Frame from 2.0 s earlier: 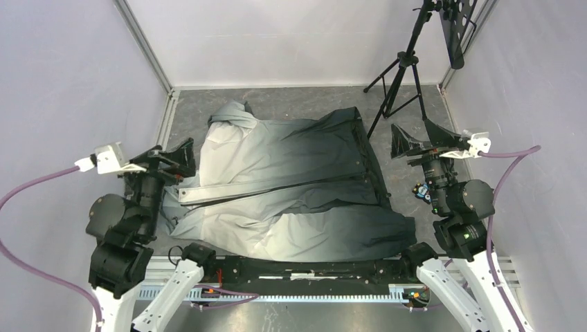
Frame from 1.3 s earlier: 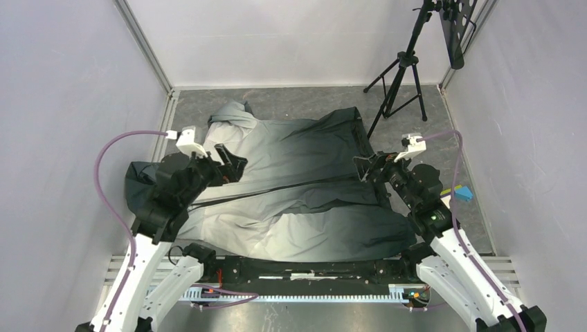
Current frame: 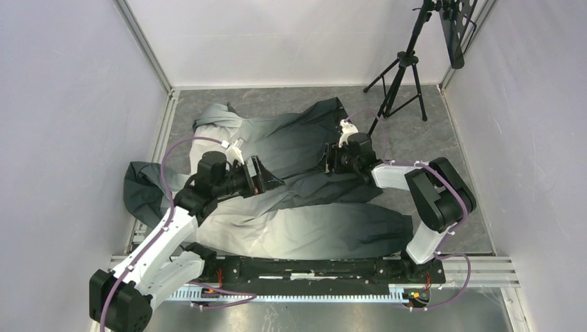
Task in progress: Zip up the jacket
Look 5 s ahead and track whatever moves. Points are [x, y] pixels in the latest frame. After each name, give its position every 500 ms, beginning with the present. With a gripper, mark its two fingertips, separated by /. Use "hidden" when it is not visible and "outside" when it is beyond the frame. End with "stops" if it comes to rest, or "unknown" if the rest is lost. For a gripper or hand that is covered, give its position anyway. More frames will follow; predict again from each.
robot's left gripper: [269, 187]/[284, 182] [269, 184]/[283, 179] [268, 177]/[283, 173] [312, 157]/[330, 157] [334, 152]/[347, 153] [321, 154]/[337, 156] [314, 168]/[329, 170] [318, 171]/[333, 173] [318, 170]/[333, 172] [326, 157]/[341, 162] [333, 139]/[342, 150]
robot's right gripper: [319, 164]/[333, 161] [343, 175]/[362, 169] [349, 191]/[368, 187] [358, 188]/[377, 188] [363, 180]/[382, 180] [355, 151]/[365, 151] [348, 144]/[357, 144] [347, 151]/[356, 150] [346, 151]/[347, 150] [342, 147]/[342, 147] [339, 143]/[339, 143]

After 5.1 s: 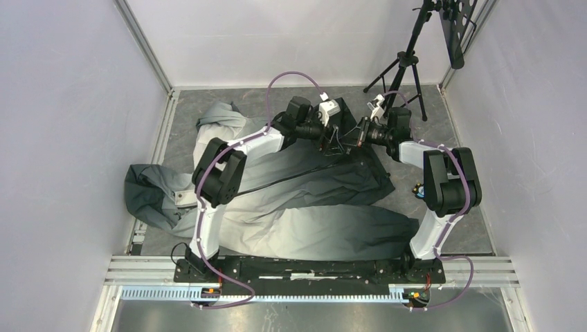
robot's left gripper: [336, 140]/[344, 152] [341, 144]/[346, 150] [341, 145]/[342, 146] [342, 144]/[342, 144] [342, 140]/[342, 140] [342, 142]/[342, 142] [343, 143]/[343, 143] [343, 143]/[343, 143] [346, 138]/[346, 138] stops
robot's right gripper: [339, 141]/[339, 141] [338, 140]/[338, 140] [338, 138]/[338, 138] [345, 135]/[350, 137] [363, 150]/[370, 152] [366, 162]/[370, 163] [363, 163]/[364, 164] [360, 160]/[360, 160] [344, 161]/[344, 161] [346, 157]/[346, 157] [353, 156]/[355, 156]

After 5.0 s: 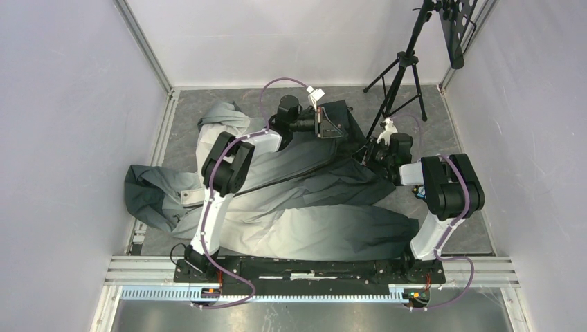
robot's right gripper: [353, 155]/[356, 156] [359, 155]/[360, 155] [354, 148]/[354, 148] [346, 151]/[346, 151] [348, 144]/[348, 144] stops

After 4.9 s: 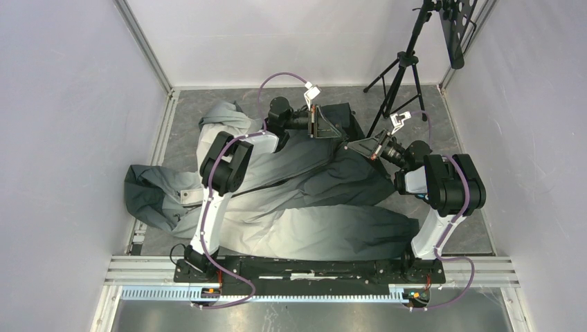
robot's left gripper: [342, 135]/[342, 135] [342, 139]/[342, 139] [343, 142]/[343, 142] [342, 142]/[342, 142] [343, 143]/[343, 143] [342, 144]/[342, 144] [343, 143]/[343, 143] [340, 142]/[341, 142] [322, 138]/[331, 135] [333, 154]/[338, 145] [338, 148]/[340, 140]

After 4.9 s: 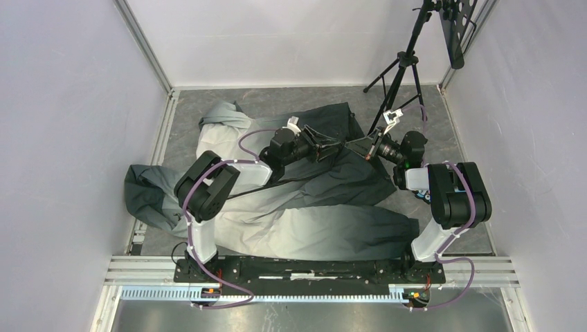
robot's left gripper: [338, 148]/[340, 141] [339, 150]/[342, 144] [342, 147]/[344, 142] [342, 146]/[343, 144] [341, 146]/[342, 144] [342, 144]/[342, 144] [344, 148]/[344, 148] [344, 154]/[344, 154] [346, 152]/[346, 152] [337, 167]/[337, 167] [340, 158]/[348, 151]
robot's right gripper: [346, 144]/[346, 144] [346, 144]/[346, 144] [346, 144]/[346, 144] [346, 144]/[346, 144] [346, 144]/[346, 144] [346, 144]/[346, 144] [349, 145]/[349, 145] [353, 149]/[353, 149] [355, 143]/[355, 143] [359, 136]/[359, 136] [355, 140]/[355, 140]

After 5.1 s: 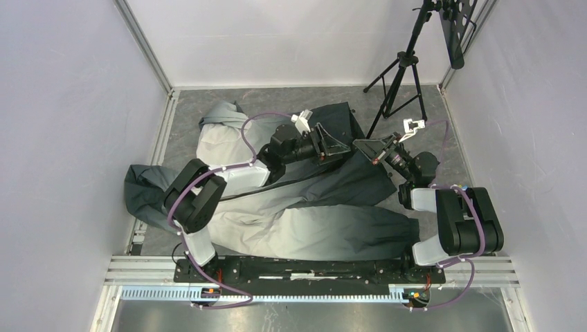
robot's left gripper: [342, 155]/[349, 148] [345, 151]/[351, 144] [346, 152]/[352, 144] [351, 150]/[355, 141] [347, 146]/[348, 137] [345, 147]/[346, 137] [346, 148]/[347, 138] [350, 149]/[351, 138] [351, 149]/[352, 138] [349, 148]/[350, 141] [349, 147]/[349, 144]

